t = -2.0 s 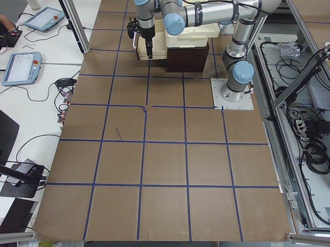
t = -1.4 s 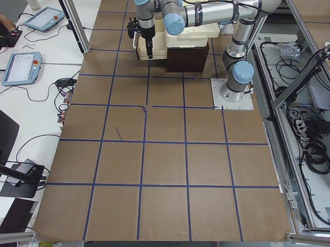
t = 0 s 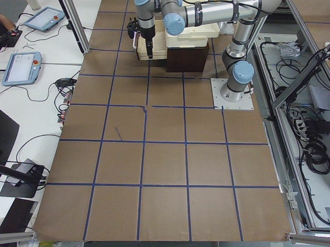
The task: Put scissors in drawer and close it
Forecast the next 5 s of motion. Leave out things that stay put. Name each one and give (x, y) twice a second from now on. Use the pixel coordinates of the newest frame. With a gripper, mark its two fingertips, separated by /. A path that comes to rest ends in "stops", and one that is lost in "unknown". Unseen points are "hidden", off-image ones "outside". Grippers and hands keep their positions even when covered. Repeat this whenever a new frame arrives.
orange-handled scissors: hidden hidden hidden hidden hidden hidden hidden (139, 11) (141, 18) (145, 31) (146, 36)
robot's left gripper: (151, 58)/(150, 47) (151, 58)/(150, 47) (152, 57)/(152, 46) (153, 56)/(153, 45) (153, 57)/(153, 46) (154, 57)/(154, 46) (155, 56)/(154, 46) (155, 56)/(155, 45) (155, 55)/(155, 44) (158, 52)/(157, 41) (158, 53)/(158, 42)
robot's right gripper: (147, 1)/outside (147, 5)/(138, 4) (147, 6)/(139, 5) (147, 6)/(140, 6) (145, 6)/(141, 6) outside outside (140, 3)/(136, 2) (146, 17)/(142, 16) (149, 30)/(145, 29) (150, 35)/(146, 34)

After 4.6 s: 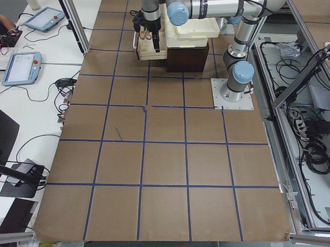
orange-handled scissors: (145, 32) (147, 36) (148, 41) (149, 43) (150, 44) (150, 45) (150, 45) (150, 45) hidden hidden hidden
robot's left gripper: (158, 52)/(157, 41) (159, 53)/(158, 42) (158, 54)/(157, 43) (157, 55)/(156, 44) (158, 60)/(156, 49) (157, 61)/(156, 50) (151, 61)/(150, 50) (135, 65)/(135, 52) (123, 69)/(123, 56) (124, 65)/(124, 52) (129, 66)/(129, 53)
robot's right gripper: (149, 31)/(145, 30) (151, 36)/(147, 35) (152, 39)/(148, 38) (153, 41)/(149, 41) (154, 41)/(147, 40) (150, 25)/(139, 22) (148, 2)/outside outside outside outside outside

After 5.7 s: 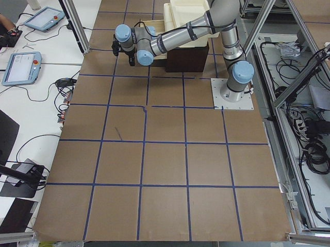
light wooden drawer with white handle: (152, 40) (154, 40) (157, 40) (163, 39) (168, 39) (173, 39) hidden hidden hidden hidden hidden
robot's left gripper: (134, 64)/(133, 51) (140, 63)/(138, 51) (148, 61)/(144, 49) (153, 60)/(149, 48) (160, 59)/(155, 48) (166, 57)/(160, 47) (169, 56)/(163, 46) stops

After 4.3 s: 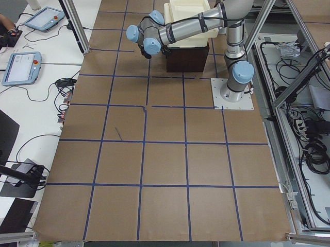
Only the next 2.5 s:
robot's left gripper: (172, 53)/(165, 45) (173, 53)/(166, 45) (159, 56)/(153, 46) (146, 60)/(144, 48) (150, 56)/(149, 45) (153, 53)/(153, 42)

